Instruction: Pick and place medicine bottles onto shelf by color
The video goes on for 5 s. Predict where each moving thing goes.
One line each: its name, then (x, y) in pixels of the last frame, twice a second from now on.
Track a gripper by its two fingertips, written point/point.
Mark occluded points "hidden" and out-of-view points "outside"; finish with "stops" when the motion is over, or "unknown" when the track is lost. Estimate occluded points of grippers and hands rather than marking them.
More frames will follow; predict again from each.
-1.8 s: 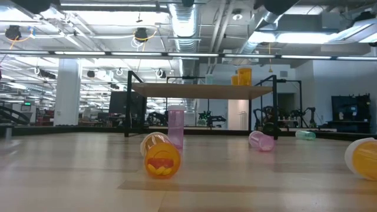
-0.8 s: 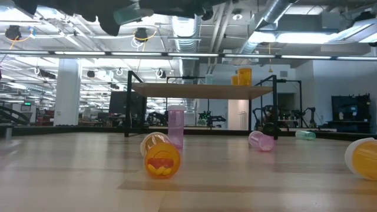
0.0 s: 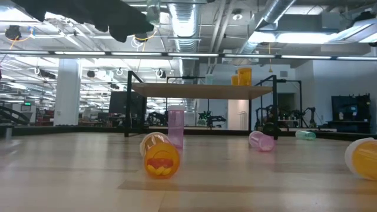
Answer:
green pill bottle: (153, 12) (180, 31) (207, 51) (213, 61) (213, 63) (210, 66) (208, 69) (208, 74) (208, 77) stops
robot's left gripper: (153, 28)/(149, 21) (145, 24)/(143, 18) (144, 24)/(142, 18) (144, 26)/(142, 20) (144, 26)/(142, 20) (144, 27)/(142, 21) (145, 30)/(143, 24) (145, 30)/(143, 24) (145, 30)/(143, 24) (145, 30)/(143, 24) (143, 25)/(142, 19)
robot's right gripper: outside outside (202, 40)/(208, 42) (210, 50)/(215, 52) (210, 51)/(215, 53) (205, 48)/(210, 50) (203, 68)/(209, 69) (203, 70)/(209, 71) (205, 71)/(210, 72) (205, 72)/(211, 72) (202, 67)/(213, 68)

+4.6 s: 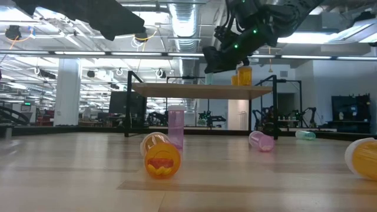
robot's left gripper: (145, 30)/(143, 24) (140, 16)/(139, 9) outside (90, 14)/(84, 9) (84, 76)/(80, 72) stops
robot's right gripper: (205, 72)/(212, 73) (202, 60)/(213, 62) (211, 3)/(219, 11) outside outside outside outside outside/(235, 4) (272, 67)/(283, 70) (300, 89)/(314, 88) (305, 107)/(317, 103)

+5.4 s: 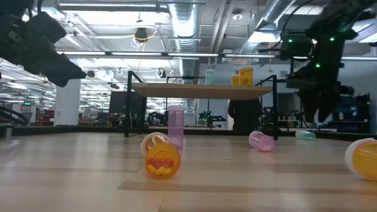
green pill bottle: (305, 135) (305, 135) (305, 135) (305, 135) (306, 135) (312, 135) (312, 125) (304, 102) (289, 81) (275, 55) (262, 14)
robot's right gripper: (307, 121)/(322, 122) (306, 126)/(323, 127) (302, 133)/(318, 132) (300, 141)/(316, 139) (301, 139)/(315, 138) (307, 140)/(313, 139) (312, 129)/(320, 129) (299, 103)/(306, 106) (284, 79)/(288, 85) (269, 53)/(272, 61) (258, 12)/(258, 21)

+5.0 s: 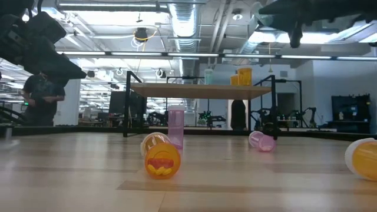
green pill bottle: (262, 14) (252, 13) (253, 8) (249, 0) hidden hidden hidden hidden hidden (201, 4) (202, 1)
robot's left gripper: (84, 77)/(79, 73) (84, 77)/(79, 73) (84, 77)/(79, 73) (85, 76)/(81, 72) (100, 55)/(100, 50) (101, 3)/outside (129, 1)/outside outside (195, 0)/outside (195, 7)/outside (195, 8)/outside
robot's right gripper: (258, 12)/(258, 21) (248, 11)/(247, 20) (248, 3)/(247, 13) outside outside outside outside outside outside (193, 2)/(197, 8) outside/(198, 0)

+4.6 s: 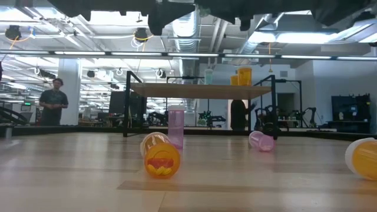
green pill bottle: (201, 4) (203, 1) (203, 1) (203, 2) (203, 2) (203, 2) (203, 2) (203, 2) (203, 5) (202, 14) (201, 22)
robot's left gripper: (195, 7)/outside (195, 7)/outside outside outside outside outside outside outside outside outside (195, 13)/(196, 9)
robot's right gripper: (195, 2)/(198, 8) outside/(198, 1) outside/(198, 3) outside/(197, 5) outside/(197, 5) outside/(197, 5) outside/(197, 5) outside/(197, 5) outside/(197, 6) (201, 11)/(206, 23) outside/(240, 9)

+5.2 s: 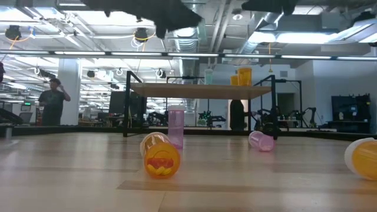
green pill bottle: (201, 26) (212, 56) (213, 71) (212, 74) stops
robot's left gripper: (199, 24)/(200, 21) (214, 52)/(216, 51) (210, 70)/(213, 69) (209, 71)/(212, 70) (206, 71)/(209, 70) (190, 66)/(191, 65) outside outside (132, 2)/outside (133, 8)/(131, 2) (133, 8)/(132, 3)
robot's right gripper: outside/(242, 9) (238, 0)/(243, 11) outside/(243, 11) outside/(243, 11) outside/(243, 11) outside/(243, 11) (243, 13)/(248, 25) (228, 54)/(237, 60) (226, 75)/(235, 82) (230, 82)/(238, 90) (232, 82)/(239, 90)

